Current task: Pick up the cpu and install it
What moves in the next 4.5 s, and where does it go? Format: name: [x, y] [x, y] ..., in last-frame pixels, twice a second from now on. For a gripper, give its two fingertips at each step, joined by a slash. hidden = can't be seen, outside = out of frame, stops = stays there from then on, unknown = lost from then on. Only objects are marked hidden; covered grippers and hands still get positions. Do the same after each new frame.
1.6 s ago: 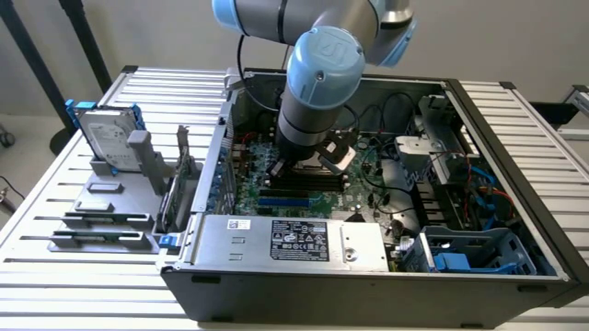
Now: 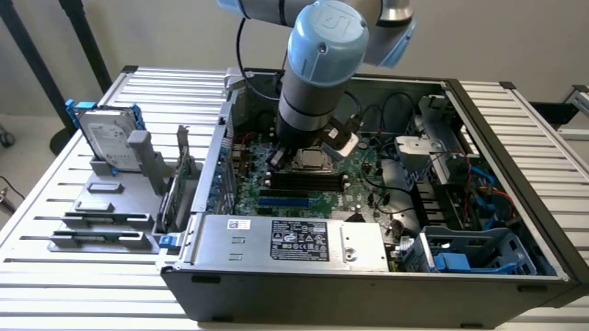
gripper: [288, 159]/[288, 159] [288, 155]/[288, 154] [287, 151]/[287, 151] [286, 148]/[286, 148] [285, 146]/[285, 146] stops

